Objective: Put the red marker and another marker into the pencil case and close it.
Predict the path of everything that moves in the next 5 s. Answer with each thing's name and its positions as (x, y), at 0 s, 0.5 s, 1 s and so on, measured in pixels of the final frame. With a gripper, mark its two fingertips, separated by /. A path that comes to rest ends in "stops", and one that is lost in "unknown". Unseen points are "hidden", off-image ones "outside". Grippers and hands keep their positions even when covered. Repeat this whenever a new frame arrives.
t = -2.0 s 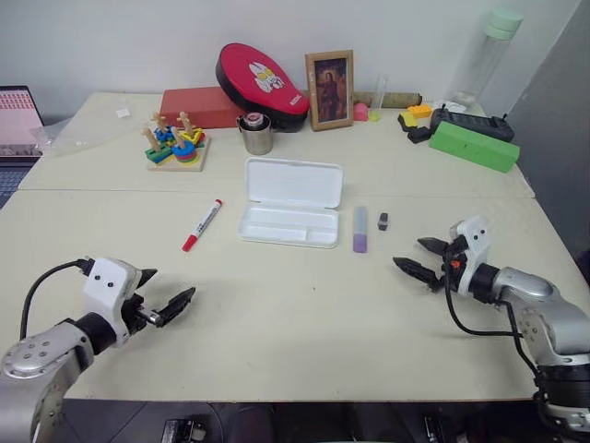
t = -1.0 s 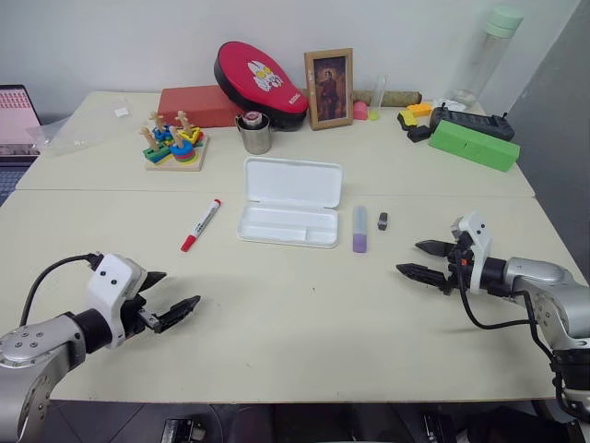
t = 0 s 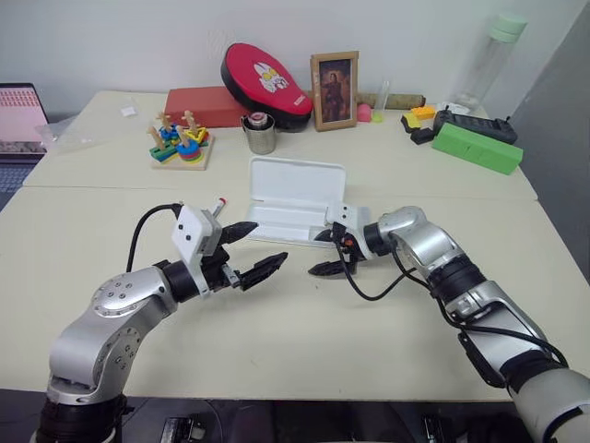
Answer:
white plastic pencil case: (292, 202) (296, 203) (287, 215) (280, 248) stops
red and white marker: (202, 225) (202, 225) (202, 225) (202, 225) (202, 225) (202, 225) (201, 220) (206, 212) (286, 240) (280, 262) (278, 259)
left gripper: (258, 224)/(288, 254) (260, 209)/(292, 237) (254, 219)/(285, 247) (229, 242)/(262, 268) (216, 236)/(244, 254) (204, 231)/(226, 240) (195, 226)/(206, 229) (201, 219)/(208, 223) (273, 235)/(278, 247) (273, 255)/(274, 269) (293, 224)/(304, 249)
right gripper: (313, 239)/(308, 271) (313, 240)/(311, 251) (310, 252)/(307, 258) (308, 287)/(308, 293) (307, 242)/(299, 260) (307, 198)/(291, 227) (306, 163)/(286, 200) (322, 150)/(303, 187) (351, 158)/(337, 199) (353, 182)/(338, 223) (358, 204)/(340, 233)

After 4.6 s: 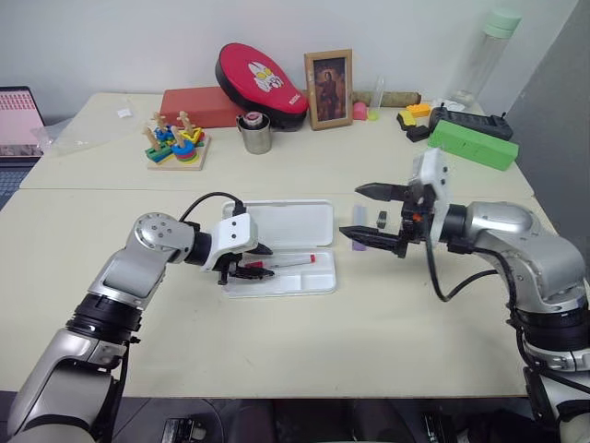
translucent purple marker: (360, 229) (360, 229) (360, 229) (344, 202) (317, 156) (265, 259) (262, 280) (261, 285) stops
small black and grey eraser: (383, 221) hidden hidden hidden (383, 221) (383, 221) (383, 221) (383, 221) (383, 221) (371, 230) (341, 252)
left gripper: (273, 253)/(275, 273) (298, 216)/(311, 243) (322, 180)/(347, 214) (301, 179)/(328, 215) (259, 195)/(287, 230) (186, 269)/(219, 300) (193, 272)/(226, 301) (229, 243)/(261, 274) (287, 200)/(316, 233) (307, 190)/(333, 225) (287, 210)/(310, 249)
right gripper: (354, 189)/(338, 229) (359, 208)/(340, 234) (365, 227)/(342, 239) (351, 206)/(334, 215) (330, 164)/(317, 176) (280, 253)/(276, 271) (275, 265)/(273, 286) (307, 251)/(298, 267) (366, 224)/(343, 231) (375, 224)/(353, 230) (344, 246)/(330, 253)

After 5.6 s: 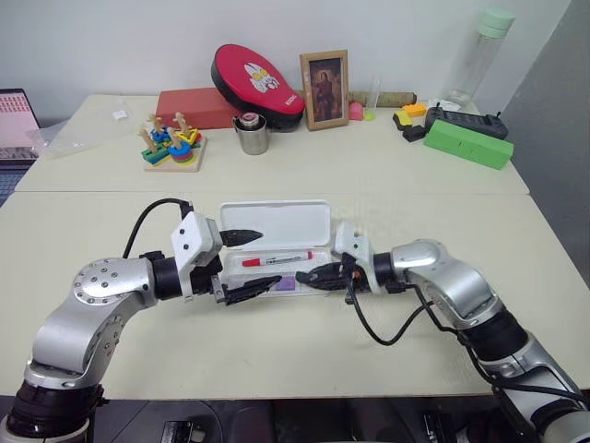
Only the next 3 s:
white plastic pencil case: (280, 248) (280, 248) (280, 248) (279, 250) (272, 259) (272, 275) (274, 274)
left gripper: (264, 234)/(282, 277) (265, 233)/(285, 275) (254, 219)/(279, 256) (208, 190)/(244, 214) (202, 204)/(239, 231) (207, 231)/(239, 262) (171, 225)/(207, 239)
right gripper: (306, 272)/(301, 281) (310, 267)/(304, 281) (308, 227)/(301, 254) (303, 169)/(298, 174) (289, 208)/(287, 213) (297, 257)/(296, 262) (336, 216)/(331, 227)

